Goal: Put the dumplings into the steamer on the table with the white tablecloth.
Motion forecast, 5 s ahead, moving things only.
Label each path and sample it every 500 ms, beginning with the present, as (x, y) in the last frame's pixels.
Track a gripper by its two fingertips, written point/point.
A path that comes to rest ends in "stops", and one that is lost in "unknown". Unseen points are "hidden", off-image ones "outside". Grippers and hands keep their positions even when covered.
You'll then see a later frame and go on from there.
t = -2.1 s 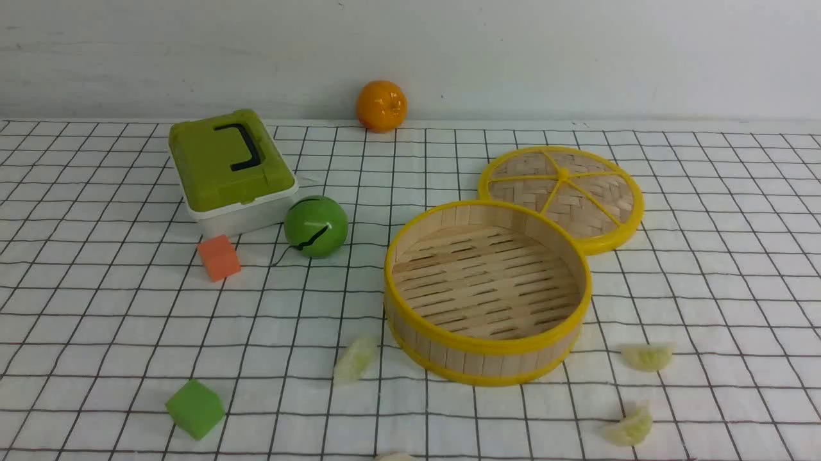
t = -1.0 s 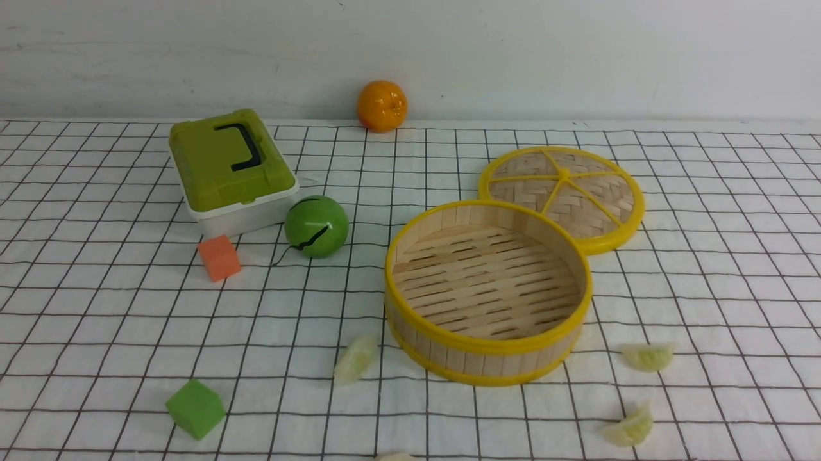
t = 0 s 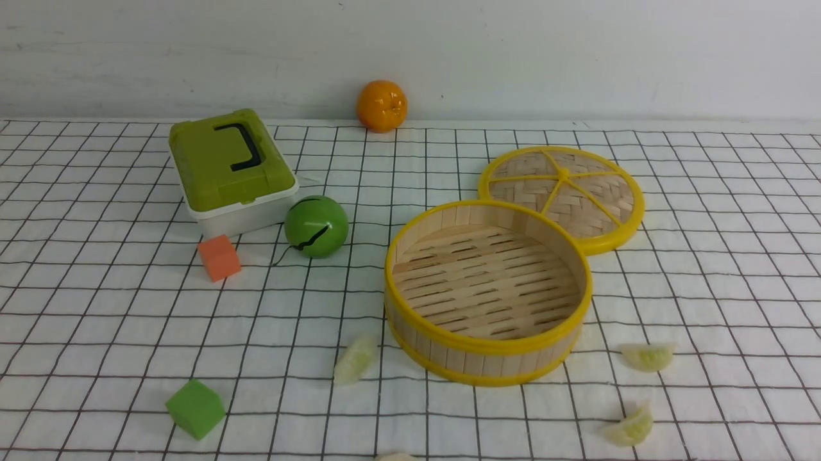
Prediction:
pale green dumpling: (355, 360) (355, 360) (355, 360) (355, 360) (355, 360) (354, 361) (353, 363) (375, 345) (492, 254) (510, 259) (509, 261)
robot's left gripper: outside outside outside outside outside (265, 360)/(272, 363) (328, 355)/(373, 370) (343, 352)/(368, 361) (495, 213)/(522, 217) (506, 247)/(528, 249) (456, 173)/(510, 193)
robot's right gripper: outside outside outside outside (746, 337)/(746, 337) outside outside outside outside outside outside

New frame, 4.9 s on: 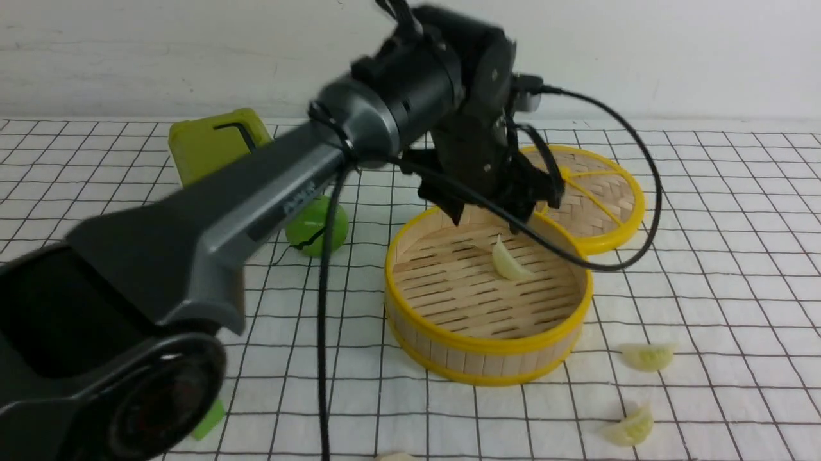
cream white dumpling: (395, 458) (395, 458) hidden (396, 446) (468, 255) (452, 270) stops
pale green dumpling: (630, 428) (630, 428) (630, 428) (630, 428) (630, 428) (630, 428) (630, 428) (630, 428) (630, 428) (637, 434) (586, 391)
robot's left gripper: (464, 211)/(516, 226) (345, 366)/(393, 408) (367, 429)/outside (387, 450)/outside (467, 248)/(486, 251) (436, 259)/(467, 263) (396, 115)/(446, 124) (223, 257)/(223, 257) outside (96, 460)/(96, 460) outside
robot's right gripper: outside outside outside outside outside outside outside (692, 409)/(718, 400) (617, 416)/(681, 420) (616, 439)/(640, 438) (568, 293)/(590, 288)

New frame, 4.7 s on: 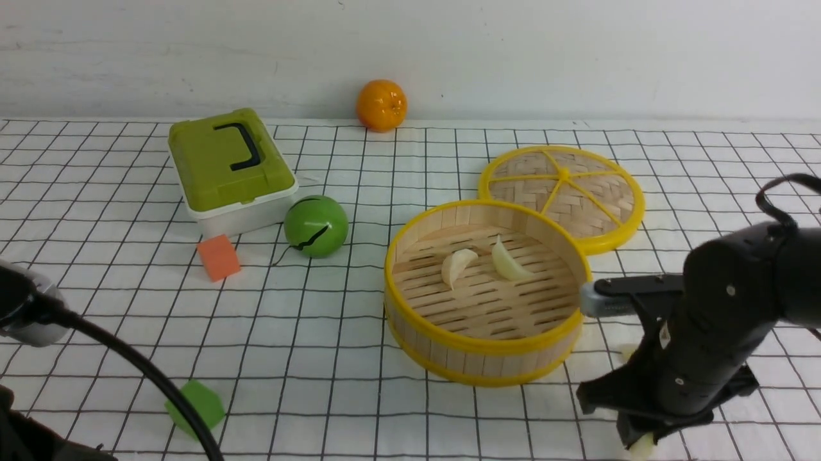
pale green dumpling: (640, 438) (550, 360) (494, 312) stops
pale green dumpling: (648, 357) (648, 357) (648, 357) (648, 357) hidden (657, 361) (624, 343) (582, 320) (549, 302) stops
robot's right gripper: (620, 415)/(644, 411) (521, 270)/(542, 264) (480, 309)/(514, 297) (648, 305)/(685, 277) (624, 377)/(631, 338) (643, 362)/(645, 354) (655, 322)/(655, 321) (546, 266)/(546, 266) (532, 279)/(550, 273) (602, 142)/(636, 133) (805, 148)/(805, 148)

